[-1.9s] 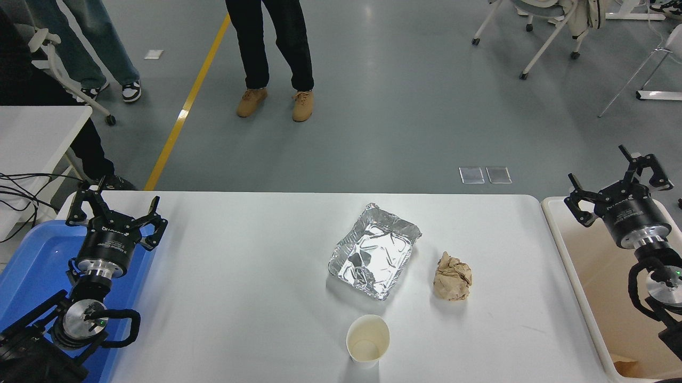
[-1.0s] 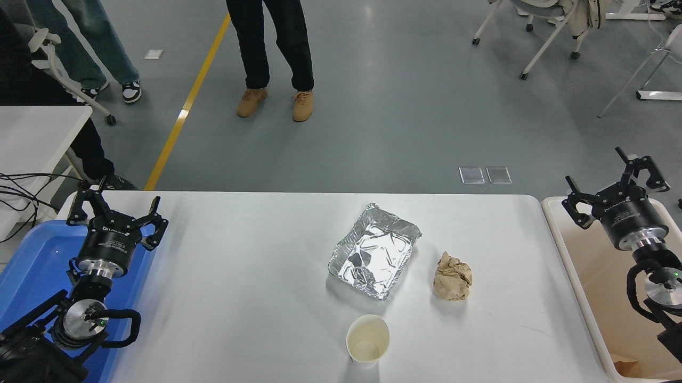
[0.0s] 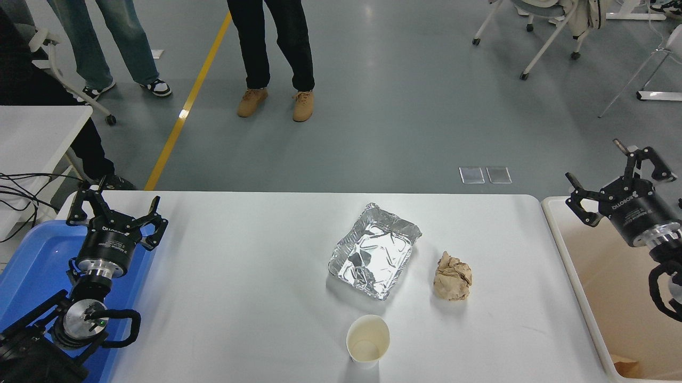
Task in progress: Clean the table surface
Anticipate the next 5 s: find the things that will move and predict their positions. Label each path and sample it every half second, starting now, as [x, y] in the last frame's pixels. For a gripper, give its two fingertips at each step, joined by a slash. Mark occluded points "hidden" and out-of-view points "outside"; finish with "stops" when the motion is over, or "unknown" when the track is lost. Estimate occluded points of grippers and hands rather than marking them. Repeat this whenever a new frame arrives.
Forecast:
robot's right gripper: [617, 141]/[572, 171] [586, 133]/[553, 175] [533, 155]/[523, 197] [476, 202]/[490, 229] [426, 259]/[451, 265] [394, 329]/[423, 320] [390, 338]/[420, 331] [390, 343]/[421, 339] [377, 349]/[409, 343] [375, 347]/[410, 342] [367, 351]/[404, 347]

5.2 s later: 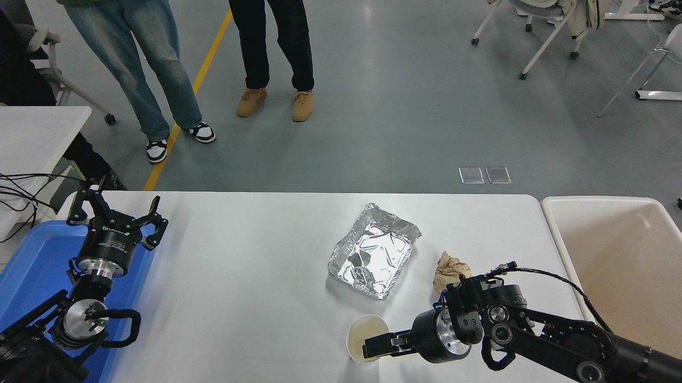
white paper cup: [368, 340] [368, 340] [368, 340] [368, 347] [366, 353] [373, 347] [398, 330] [424, 295] [465, 189] [531, 129] [602, 90]
robot's right gripper: [360, 353]/[398, 350] [355, 349]/[394, 347] [357, 349]/[395, 345] [358, 352]/[380, 349] [363, 352]/[369, 351] [372, 352]/[372, 352] [393, 346]/[393, 346] [419, 309]/[419, 309] [455, 202]/[455, 202] [533, 130]/[533, 130] [599, 88]/[599, 88]

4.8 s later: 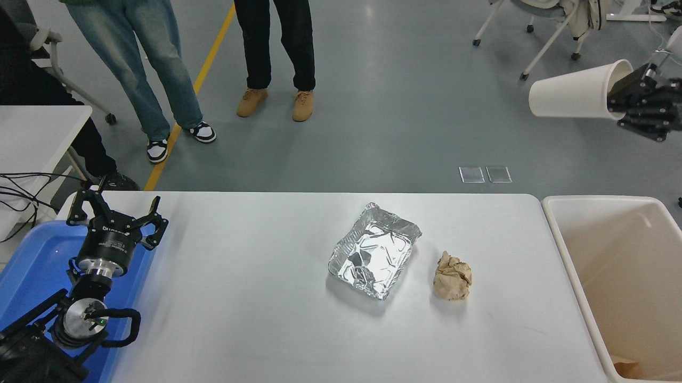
white paper cup: [583, 93] [635, 85] [650, 133] [655, 202] [655, 255] [649, 277] [653, 285] hidden hidden hidden hidden
robot's right gripper: [575, 102]/[575, 102] [630, 91]/[630, 91] [646, 138]/[646, 138] [657, 206]/[657, 206] [661, 264]/[661, 264] [649, 285]/[649, 285] [654, 275]/[652, 312] [659, 270]/[660, 310] [664, 268]/[664, 308] [681, 231]/[667, 270] [600, 193]/[579, 227]

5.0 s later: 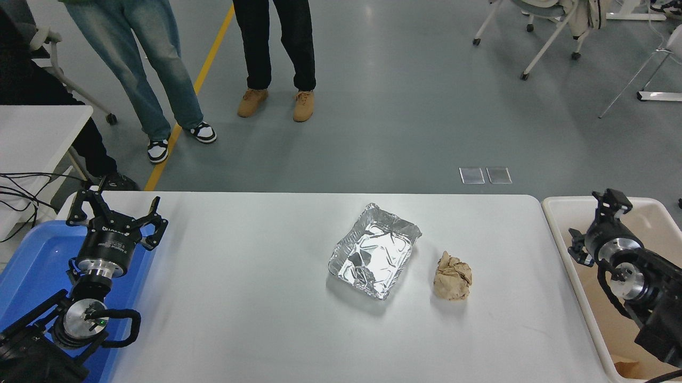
robot's right gripper: [598, 192]/[577, 226] [532, 150]/[505, 182] [535, 146]/[499, 174] [504, 130]/[476, 165] [445, 133]/[440, 173] [390, 174]/[407, 206] [353, 218]/[384, 236] [354, 242]/[387, 252] [370, 245]/[406, 249] [366, 245]/[403, 250] [384, 238]/[421, 242]

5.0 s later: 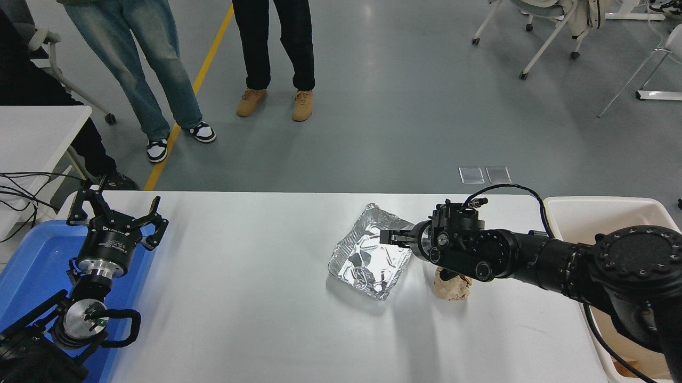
aluminum foil tray: [374, 251] [374, 251] [374, 251] [374, 251] [374, 251] [374, 252] [375, 261] [362, 261] [336, 248] [344, 216] [408, 173]
crumpled brown paper ball: [453, 278] [453, 280] [454, 285] [456, 292] [462, 302] stops
robot's right gripper: [384, 238]/[422, 242] [397, 243]/[434, 248] [401, 243]/[438, 249] [390, 250]/[422, 257] [391, 262]/[422, 268] [399, 269]/[413, 272] [398, 268]/[398, 268] [393, 266]/[393, 266] [360, 252]/[360, 252] [357, 220]/[357, 220] [428, 178]/[428, 178]

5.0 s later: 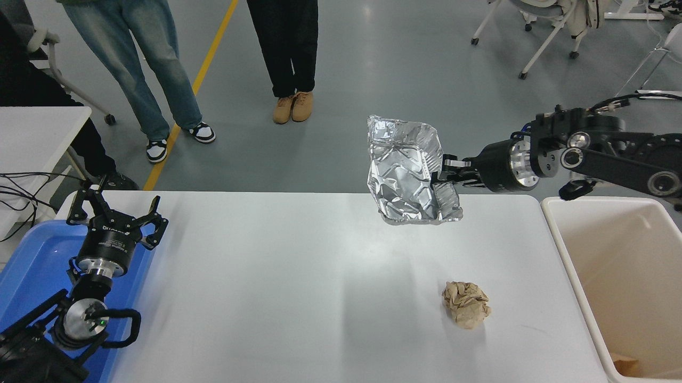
aluminum foil tray: [409, 172] [490, 148] [581, 168] [627, 203] [636, 232] [634, 259] [641, 272] [633, 274] [634, 272] hidden hidden
robot's right gripper: [430, 177]/[430, 177] [514, 155]/[514, 155] [601, 179]/[601, 179] [646, 220]/[646, 220] [658, 251]/[658, 251] [659, 278]/[659, 278] [671, 294]/[671, 294] [663, 298]/[663, 298] [664, 293]/[668, 297] [664, 283]/outside [671, 273]/outside

